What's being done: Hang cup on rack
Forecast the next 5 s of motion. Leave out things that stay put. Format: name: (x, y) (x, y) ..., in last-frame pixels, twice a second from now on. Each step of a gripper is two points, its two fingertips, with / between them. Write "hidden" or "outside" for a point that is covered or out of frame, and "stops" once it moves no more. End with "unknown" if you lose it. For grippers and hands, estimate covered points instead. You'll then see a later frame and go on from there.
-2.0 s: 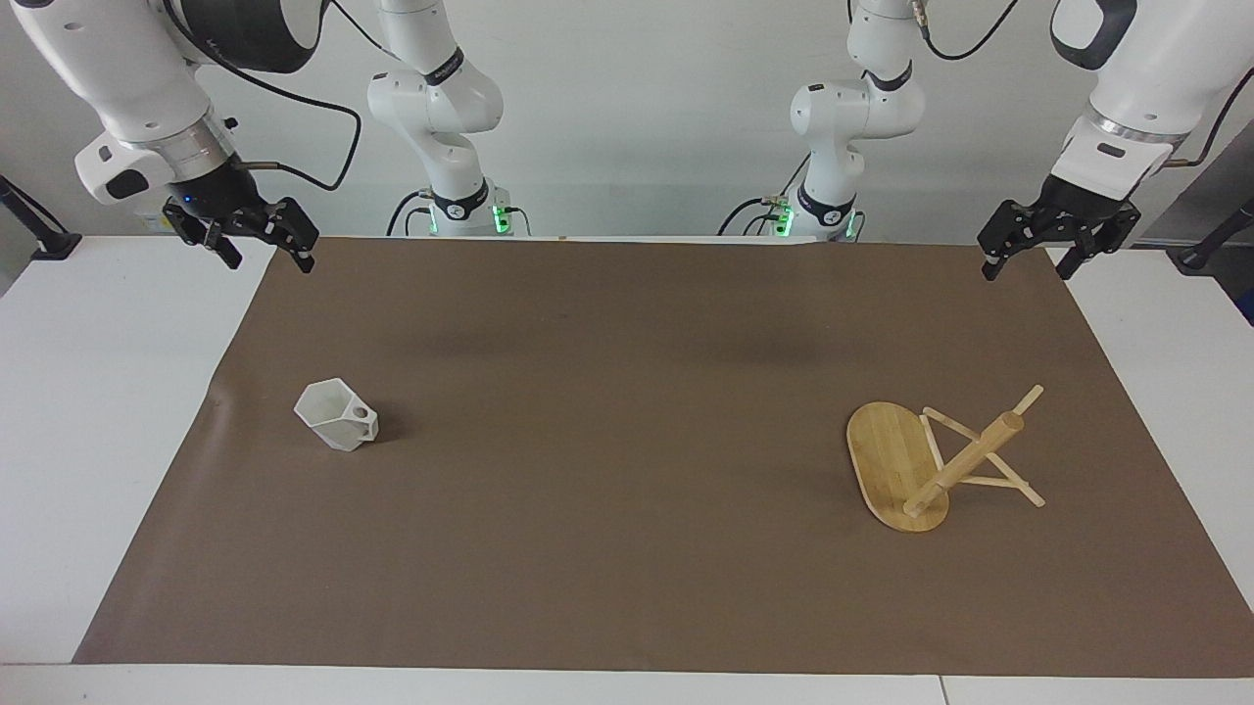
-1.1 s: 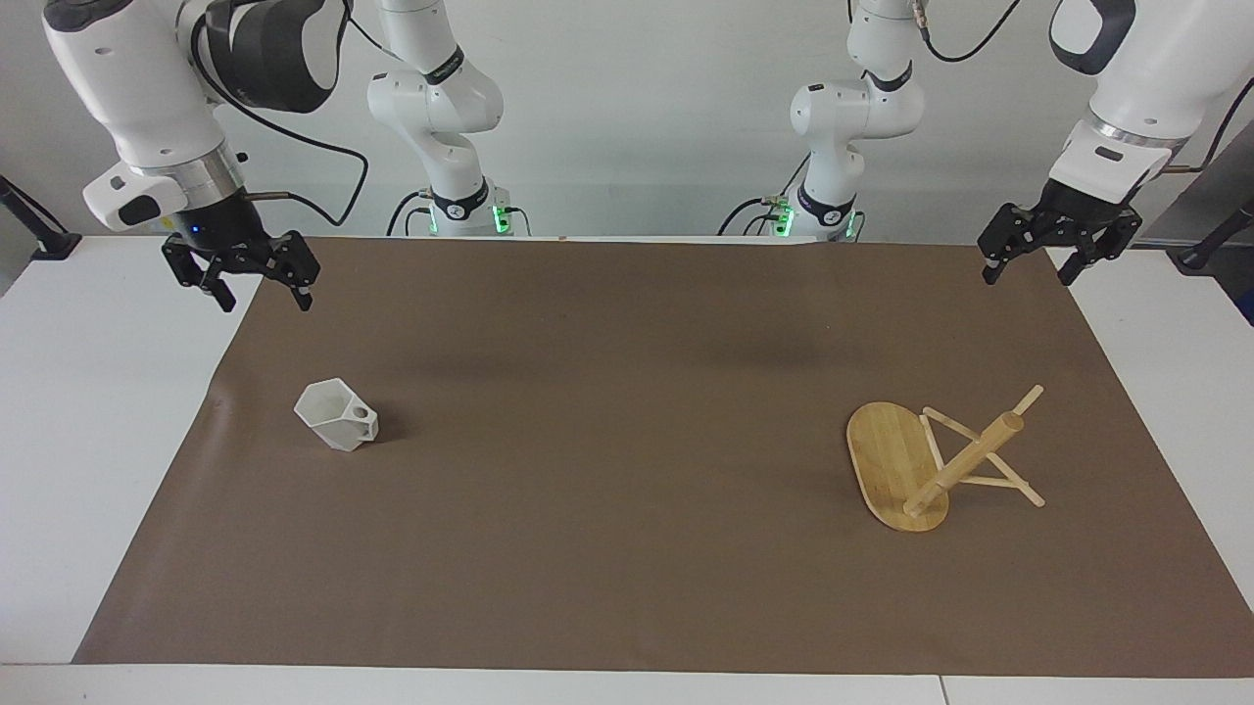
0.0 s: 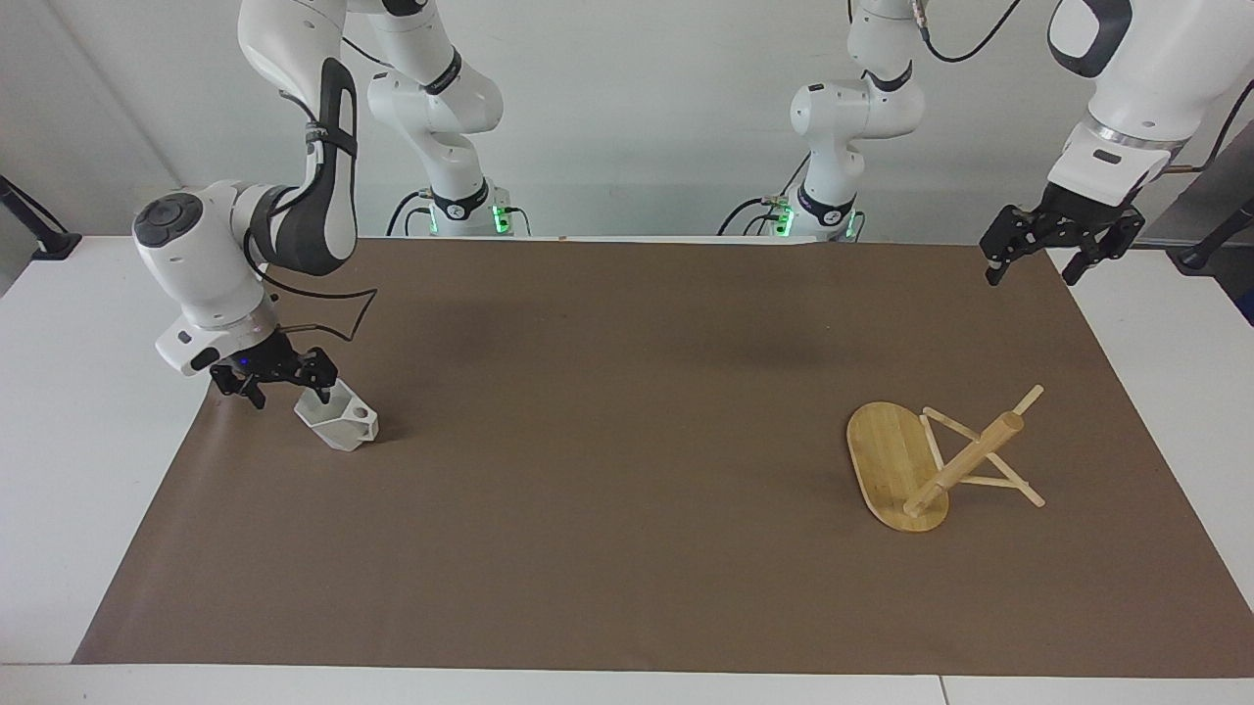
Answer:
white hexagonal cup: (335, 415) (335, 415) (335, 413) (344, 411) (369, 380) (484, 311) (625, 273) (680, 283) (737, 287) (784, 285) (805, 282)
robot's left gripper: (996, 278)/(1068, 277) (996, 278)/(1068, 277) (997, 278)/(1069, 277) (997, 279)/(1070, 278) (990, 279)/(1062, 279) (990, 279)/(1063, 279) (982, 280)/(1054, 280) (934, 278)/(1006, 294) (885, 277)/(945, 319) (865, 284)/(903, 335) (849, 298)/(873, 349)
robot's right gripper: (264, 405)/(324, 400) (269, 412)/(323, 408) (291, 414)/(304, 414) (301, 414)/(304, 414) (330, 382)/(333, 381) (438, 322)/(440, 320) (583, 285)/(585, 283) (621, 289)/(624, 288) (698, 305)/(700, 304) (749, 294)/(751, 293) (762, 292)/(765, 290)

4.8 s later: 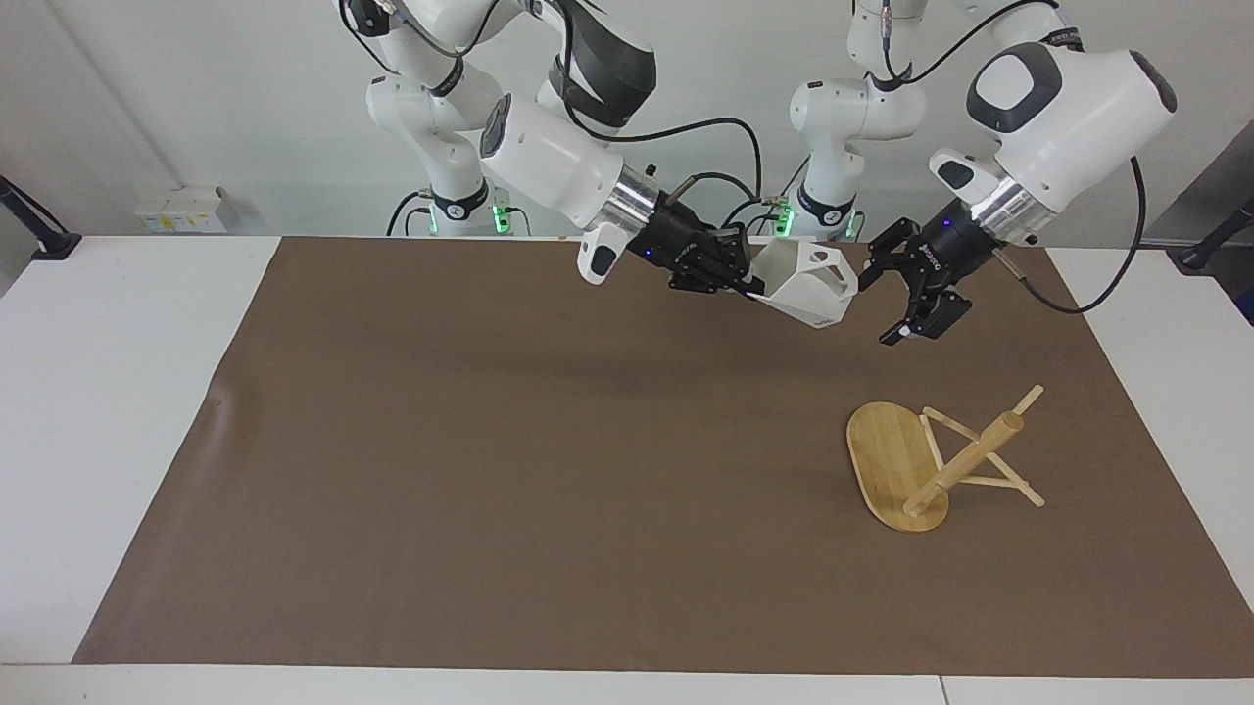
white hexagonal cup: (803, 282) (809, 282) (809, 282) (811, 281) (811, 280) (809, 277) (809, 273) (814, 273) (832, 298) (843, 355) (851, 380)
robot's left gripper: (859, 290)/(887, 340) (832, 306)/(853, 358) (818, 290)/(834, 344) (816, 276)/(832, 329) (818, 271)/(834, 322) (817, 279)/(830, 320) (817, 276)/(830, 317) (819, 272)/(833, 313) (843, 290)/(864, 331) (844, 334)/(878, 371) (844, 358)/(887, 387)
robot's right gripper: (758, 294)/(760, 292) (764, 292)/(767, 291) (764, 292)/(767, 291) (764, 292)/(767, 291) (765, 291)/(768, 290) (765, 292)/(767, 290) (760, 294)/(771, 288) (726, 300)/(774, 272) (683, 323)/(736, 288) (588, 376)/(647, 338) (469, 364)/(528, 327)

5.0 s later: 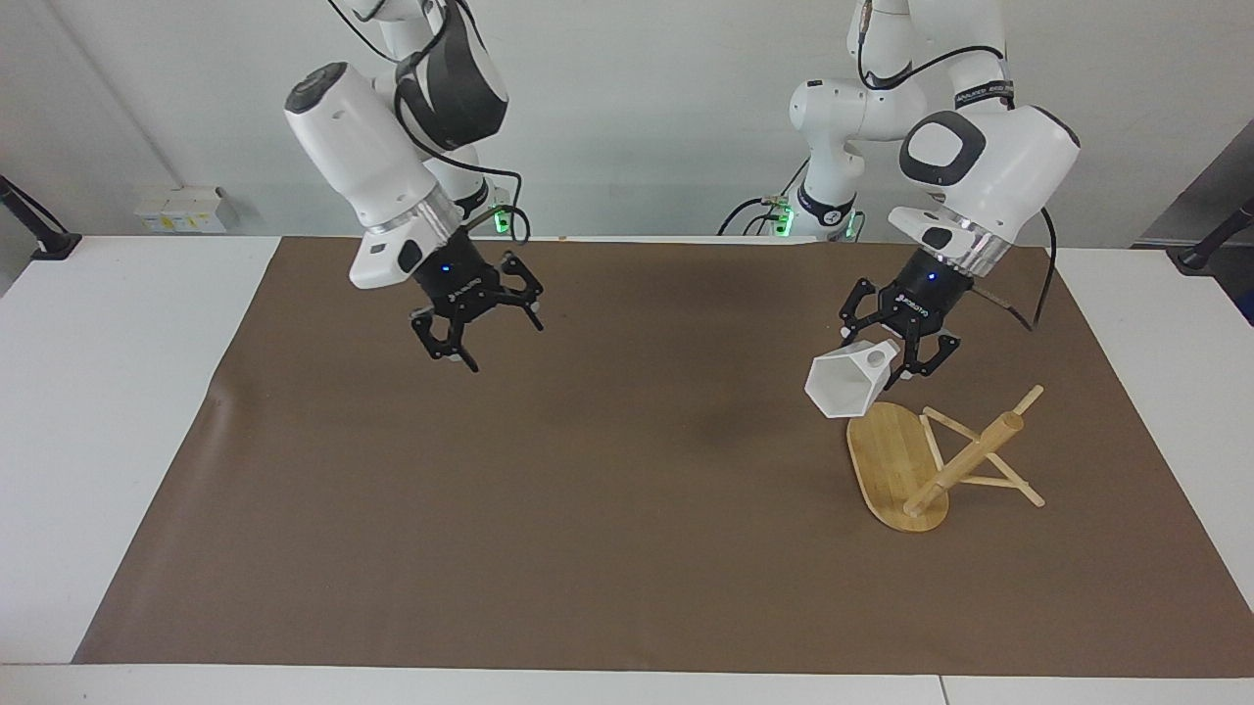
white hexagonal cup: (850, 380) (864, 391) (874, 408) (888, 421) (894, 429) (910, 435) (925, 440) (932, 444) (935, 455) stops
robot's left gripper: (844, 357)/(886, 387) (849, 364)/(896, 387) (849, 383)/(896, 403) (864, 395)/(914, 412) (865, 402)/(915, 419) (873, 408)/(923, 422) (888, 413)/(936, 423) (887, 420)/(933, 427) (888, 417)/(940, 425) (903, 397)/(966, 407) (947, 333)/(1018, 342)
robot's right gripper: (476, 366)/(534, 329) (376, 322)/(438, 292) (319, 290)/(388, 273) (257, 279)/(327, 270) (236, 275)/(304, 270) (231, 269)/(295, 272) (233, 267)/(297, 270) (228, 266)/(295, 271) (230, 266)/(299, 271) (239, 268)/(307, 272) (241, 268)/(308, 272)

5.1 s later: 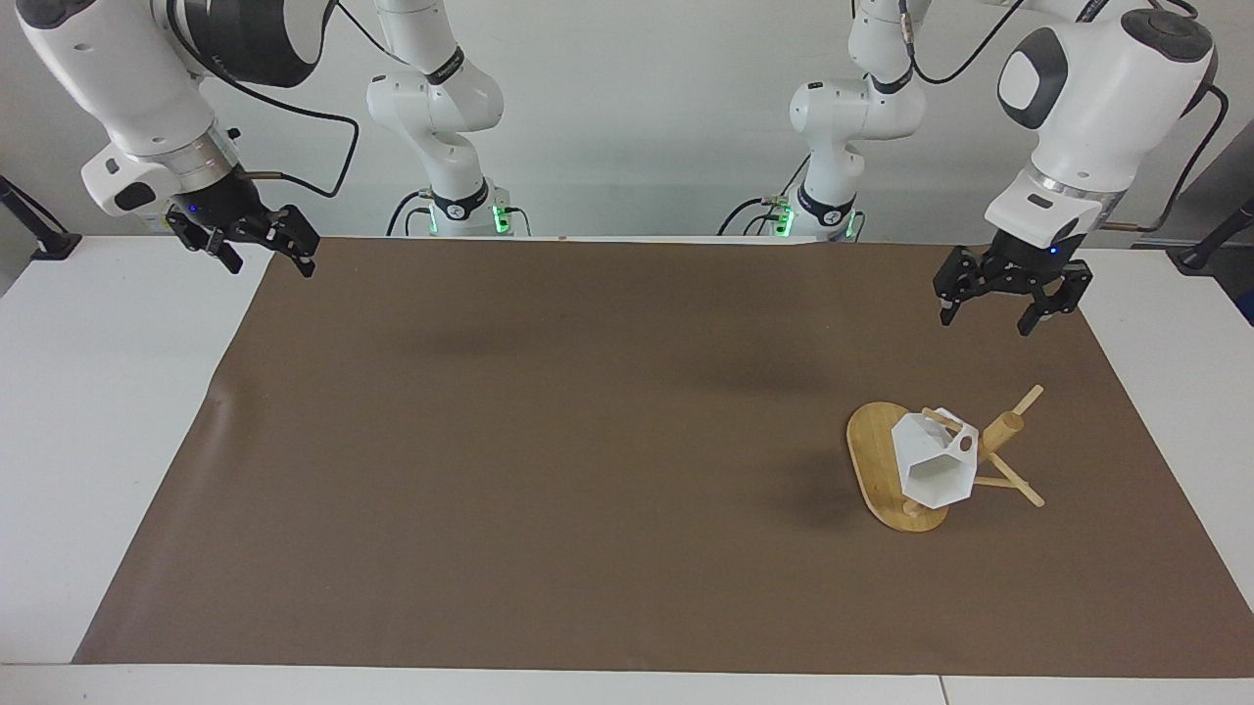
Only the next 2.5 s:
robot's left gripper: (949, 317)/(1022, 326) (943, 269)/(1016, 279) (949, 269)/(1022, 278) stops

